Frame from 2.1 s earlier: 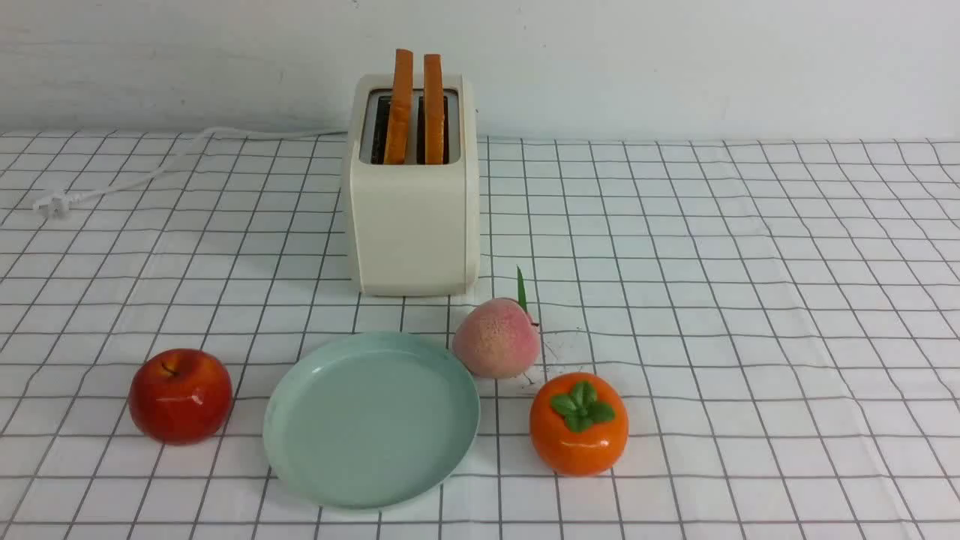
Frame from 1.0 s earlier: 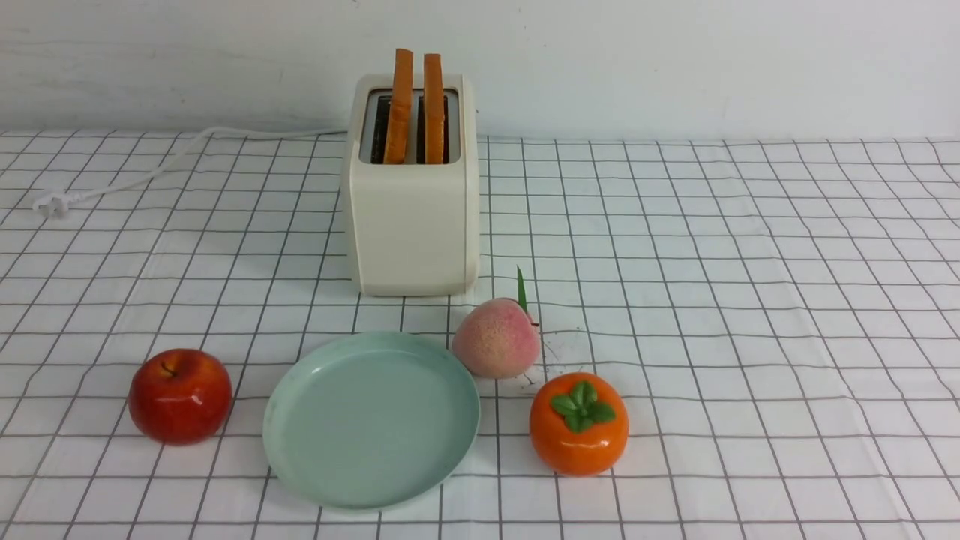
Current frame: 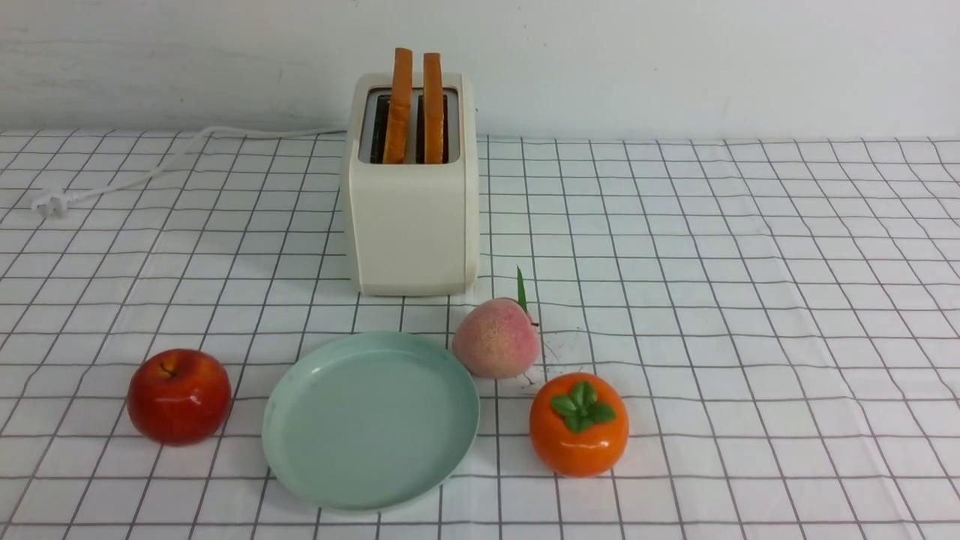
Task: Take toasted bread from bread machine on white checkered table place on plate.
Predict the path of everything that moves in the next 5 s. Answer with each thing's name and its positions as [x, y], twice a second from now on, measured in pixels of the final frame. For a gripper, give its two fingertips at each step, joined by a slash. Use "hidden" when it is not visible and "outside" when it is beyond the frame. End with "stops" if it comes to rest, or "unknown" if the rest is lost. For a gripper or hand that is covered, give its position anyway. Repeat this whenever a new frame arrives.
toasted bread slice: [399, 121] [399, 121] [399, 121] [399, 121] [398, 121] [395, 121] [393, 99] [342, 26] [355, 191] [334, 379] [264, 366]
robot's left gripper: outside [4, 172]/[4, 172] [318, 113]/[319, 113] [372, 110]/[419, 121] [383, 102]/[425, 112] [387, 98]/[418, 105] [402, 85]/[415, 87] outside [311, 209]/[327, 217] [399, 396]/[412, 408] [315, 324]/[328, 335]
robot's right gripper: outside outside [958, 138]/outside outside outside outside outside outside outside outside outside

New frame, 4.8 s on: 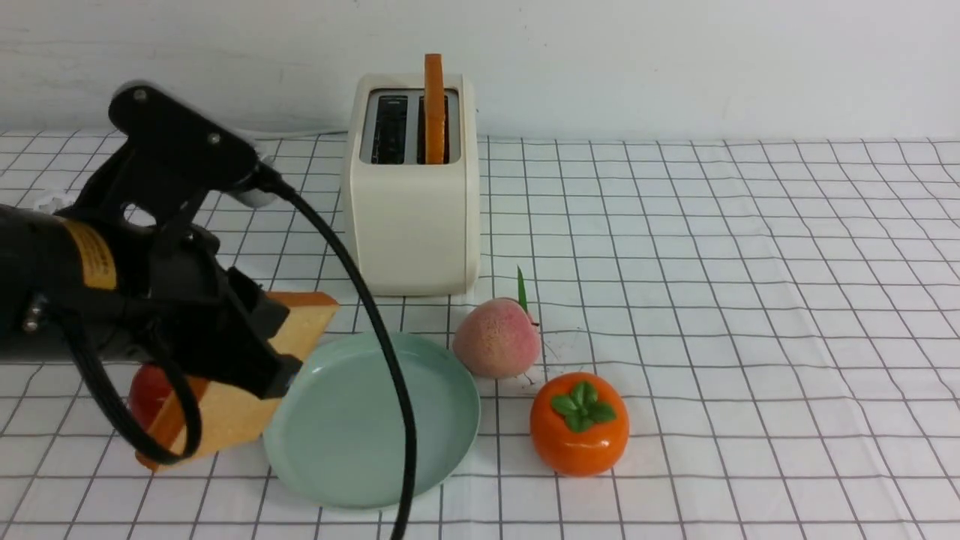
toasted bread slice: [237, 381] [306, 345] [355, 348] [372, 366] [350, 382] [377, 422] stops
toasted bread slice: [434, 123] [434, 123] [434, 123] [434, 123] [434, 123] [434, 123] [434, 123] [435, 122] [437, 120] [437, 100] [414, 104]
robot's left gripper: [264, 311]/[280, 322] [351, 315]/[361, 327] [378, 291]/[388, 303] [395, 328]/[413, 347] [319, 352]/[396, 388] [294, 339]/[354, 352] [159, 284]/[161, 284] [61, 261]/[61, 261] [61, 265]/[61, 265] [59, 270]/[59, 270] [34, 346]/[34, 346]
robot's right gripper: outside outside outside outside outside [936, 288]/[938, 287] [522, 212]/[525, 211] [397, 108]/[444, 104] [427, 122]/[466, 122] [433, 75]/[447, 76] [460, 66]/[480, 59]

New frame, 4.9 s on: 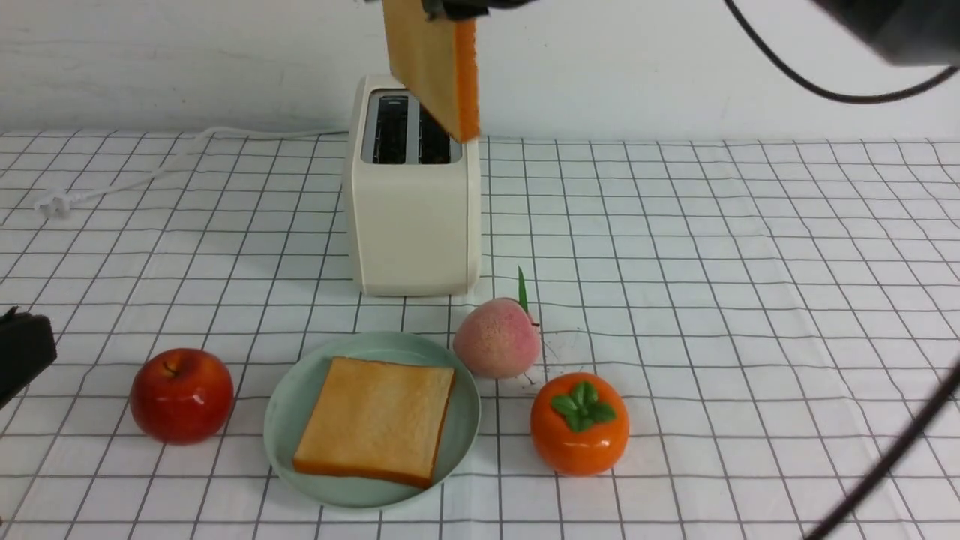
toasted bread slice: [432, 46] [344, 335] [338, 380] [363, 398] [369, 403] stops
robot's left gripper: [38, 334]/[38, 334] [32, 351]/[33, 351] [32, 354]/[34, 355] [31, 354]/[35, 355] outside outside outside outside stops
robot's right gripper: [436, 5]/[456, 0] [380, 340]/[396, 334] [355, 342]/[368, 344] [362, 318]/[420, 315] [668, 294]/[687, 287] outside outside outside outside stops

